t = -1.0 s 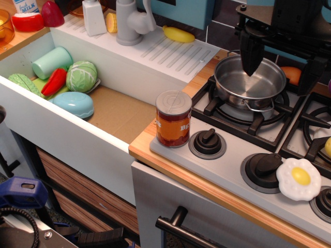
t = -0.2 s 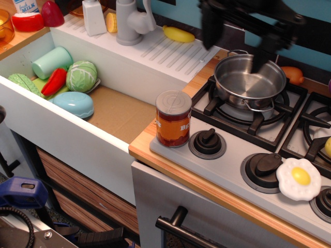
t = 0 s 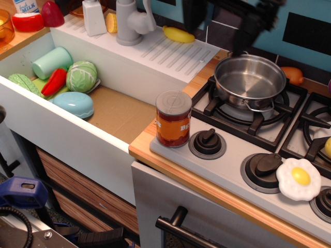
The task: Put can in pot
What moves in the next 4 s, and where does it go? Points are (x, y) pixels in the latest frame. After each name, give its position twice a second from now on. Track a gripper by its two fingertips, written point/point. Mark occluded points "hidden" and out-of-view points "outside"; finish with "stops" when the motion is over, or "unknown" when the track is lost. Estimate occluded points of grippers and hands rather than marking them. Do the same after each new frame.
orange bean can: (173, 119) (173, 119) (173, 119) (173, 119) (173, 119) (168, 120) (177, 59) (243, 34) (266, 48)
black robot gripper: (190, 32)/(234, 56) (164, 68)/(205, 90) (155, 89)/(192, 109) (155, 97)/(191, 117) (156, 105)/(189, 126) (151, 108)/(185, 127) (161, 45)/(195, 66) (226, 20)/(261, 40) (248, 36)/(282, 54)

